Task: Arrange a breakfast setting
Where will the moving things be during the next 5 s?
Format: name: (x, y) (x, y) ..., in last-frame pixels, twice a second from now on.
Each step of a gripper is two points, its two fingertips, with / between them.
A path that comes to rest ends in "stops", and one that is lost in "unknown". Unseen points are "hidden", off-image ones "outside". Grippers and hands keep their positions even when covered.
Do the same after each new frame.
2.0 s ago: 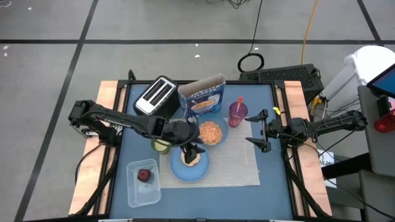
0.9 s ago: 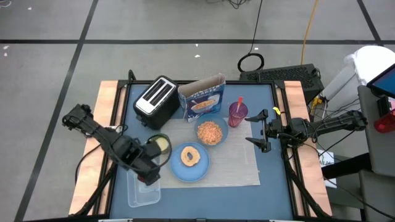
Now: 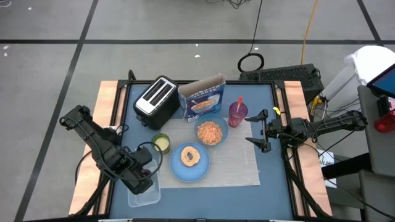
robot's left gripper: (138, 166)/(146, 177) (136, 164)/(147, 179) (136, 164)/(147, 178) (138, 166)/(148, 179) (141, 169)/(151, 182) (143, 171)/(152, 184) (142, 171)/(152, 184) (140, 182)/(149, 196) (141, 182)/(145, 199) stops

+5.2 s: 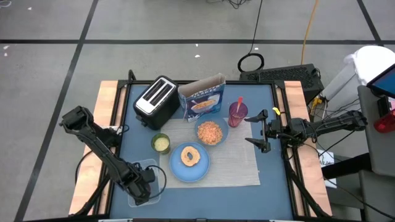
red apple: hidden hidden hidden hidden (186, 161) (202, 135) (210, 129) stops
robot's left gripper: (141, 179)/(145, 195) (143, 184)/(146, 195) (144, 185)/(149, 194) (150, 182)/(155, 190) (187, 156)/(190, 165) (204, 127)/(207, 137) (210, 123)/(213, 133) stops
robot's right gripper: (245, 138)/(244, 121) (245, 138)/(244, 121) (245, 138)/(244, 121) (245, 138)/(244, 121) (245, 137)/(244, 121) (247, 139)/(243, 124) (243, 142)/(237, 126) (225, 143)/(223, 126) (213, 143)/(212, 126) (214, 140)/(212, 127) (213, 138)/(212, 129)

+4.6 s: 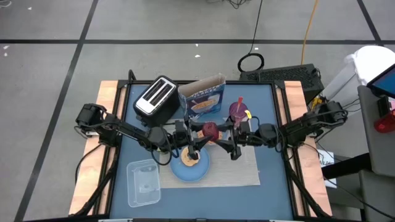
red apple: (210, 131) (210, 131) (210, 131) (214, 138) (217, 144) (216, 148) (216, 152) (214, 155) (213, 154) (213, 154) (208, 150)
robot's left gripper: (211, 125)/(213, 136) (211, 125)/(213, 135) (211, 125)/(213, 136) (211, 126)/(215, 143) (211, 129)/(215, 146) (211, 137)/(215, 151) (210, 144)/(213, 159) (210, 144)/(213, 159) (210, 148)/(212, 160) stops
robot's right gripper: (214, 139)/(212, 128) (213, 138)/(212, 129) (213, 139)/(212, 130) (212, 145)/(211, 136) (223, 148)/(222, 140) (227, 155)/(225, 146) (221, 157)/(219, 148) (218, 159)/(216, 151) (217, 159)/(214, 150) stops

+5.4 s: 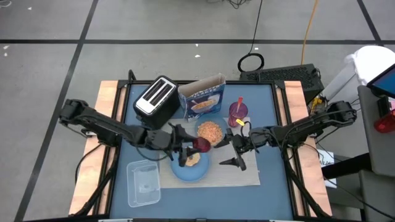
red apple: (202, 145) (189, 130) (186, 127) hidden hidden hidden hidden hidden hidden hidden hidden
robot's left gripper: (200, 141)/(202, 151) (185, 126)/(190, 133) (183, 124)/(189, 130) (183, 125)/(189, 131) (178, 128)/(185, 133) stops

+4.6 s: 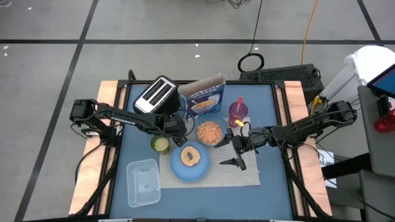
robot's left gripper: (177, 127)/(183, 134) (177, 127)/(183, 134) (176, 126)/(184, 135) (176, 126)/(184, 135) (177, 124)/(185, 134) (181, 119)/(189, 127) (191, 119)/(197, 128) stops
robot's right gripper: (219, 162)/(214, 147) (219, 162)/(214, 147) (219, 162)/(214, 147) (219, 162)/(214, 147) (219, 162)/(215, 147) (219, 162)/(215, 147) (229, 155)/(223, 139) (242, 133)/(241, 117) (243, 118)/(249, 105) (240, 108)/(248, 97) (238, 110)/(246, 100)

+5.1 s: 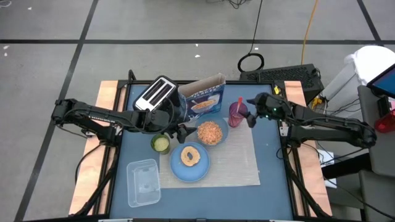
purple cup with straw: (237, 114) (237, 114) (237, 115) (237, 115) (238, 117) (236, 116) (238, 106) (240, 98) (244, 99) stops
robot's right gripper: (239, 111)/(246, 101) (241, 113)/(248, 103) (240, 113)/(246, 105) (238, 110)/(242, 106) (240, 109)/(241, 108) (240, 108)/(240, 108) (241, 101)/(241, 101) (248, 90)/(249, 90) stops

